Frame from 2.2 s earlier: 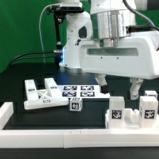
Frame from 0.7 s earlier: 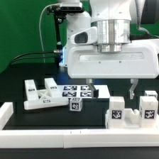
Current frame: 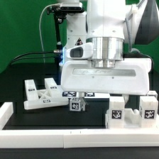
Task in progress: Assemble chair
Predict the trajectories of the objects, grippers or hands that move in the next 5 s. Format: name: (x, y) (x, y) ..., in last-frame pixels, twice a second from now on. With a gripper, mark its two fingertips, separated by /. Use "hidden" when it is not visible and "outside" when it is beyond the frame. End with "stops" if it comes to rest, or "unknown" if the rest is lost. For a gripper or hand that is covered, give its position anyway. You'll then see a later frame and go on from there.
white chair seat with legs: (132, 117) (132, 117) (131, 117) (125, 113) (116, 104) (114, 85) (114, 73) (122, 81) (125, 88) (123, 92) (121, 95)
gripper: (89, 111)/(116, 113) (92, 123)/(120, 125) (101, 124)/(111, 125) (105, 124)/(107, 124) (94, 111)/(95, 111) (90, 102)/(91, 102) (91, 79)/(92, 79) (102, 85)/(103, 85) (98, 84)/(99, 84) (95, 84)/(96, 84) (98, 93)/(99, 93)

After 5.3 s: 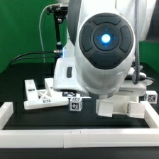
white chair seat with legs: (120, 98) (118, 103) (122, 102) (120, 104) (121, 102) stops
gripper: (97, 93)/(98, 93) (98, 94)/(99, 94) (100, 94)/(101, 94) (100, 97)/(101, 97) (89, 96)/(105, 98) (78, 95)/(106, 97) (67, 74)/(94, 73) (70, 76)/(98, 76) (44, 83)/(69, 79) (34, 88)/(59, 82) (20, 91)/(44, 86)

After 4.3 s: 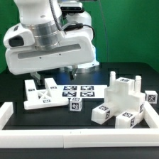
white chair backrest: (45, 94) (45, 94) (45, 94) (42, 95) (40, 95) (43, 91) (50, 82) (49, 78) (49, 75) (51, 77) (52, 79)
gripper: (44, 84)/(69, 79) (19, 91)/(43, 86) (17, 92)/(41, 87) (17, 96)/(38, 91) (20, 96)/(33, 93) (23, 95)/(33, 93) (33, 85)/(42, 83) (32, 75)/(42, 73) (33, 76)/(42, 73) (37, 76)/(45, 74) (47, 78)/(54, 77)

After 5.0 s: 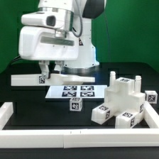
white chair backrest: (52, 79) (59, 80) (57, 81) (51, 83) (44, 89) (40, 93) (39, 94) (38, 95) stops
gripper: (47, 78)/(54, 77) (44, 79)/(53, 79) (41, 80)/(52, 80) (30, 82)/(40, 81) (21, 90)/(31, 89) (22, 93)/(32, 93) (21, 95)/(31, 94) (21, 95)/(31, 94) (16, 92)/(38, 90) (19, 93)/(41, 90) (14, 91)/(36, 88)

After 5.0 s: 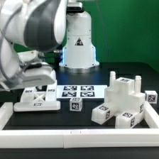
white chair backrest: (39, 96) (39, 96) (39, 96) (39, 96) (39, 96) (38, 96) (38, 95) (37, 88) (36, 71) (34, 58) (33, 67)
gripper: (14, 91)/(36, 88) (14, 91)/(36, 89) (14, 95)/(36, 95) (14, 94)/(35, 94) (13, 93)/(34, 93) (14, 93)/(35, 93) (21, 93)/(32, 93) (23, 91)/(33, 90) (23, 74)/(33, 73) (17, 56)/(28, 54) (17, 62)/(28, 61)

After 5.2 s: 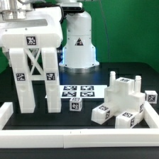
white chair backrest: (33, 71) (30, 75) (30, 76) (30, 77) stops
gripper: (16, 65)/(28, 65) (10, 68)/(22, 68) (17, 70)/(29, 70) (8, 69)/(26, 71) (6, 67)/(31, 67) (6, 47)/(31, 46) (1, 24)/(27, 21) outside/(20, 30) (2, 62)/(31, 60) (8, 69)/(35, 68) (5, 75)/(32, 74)

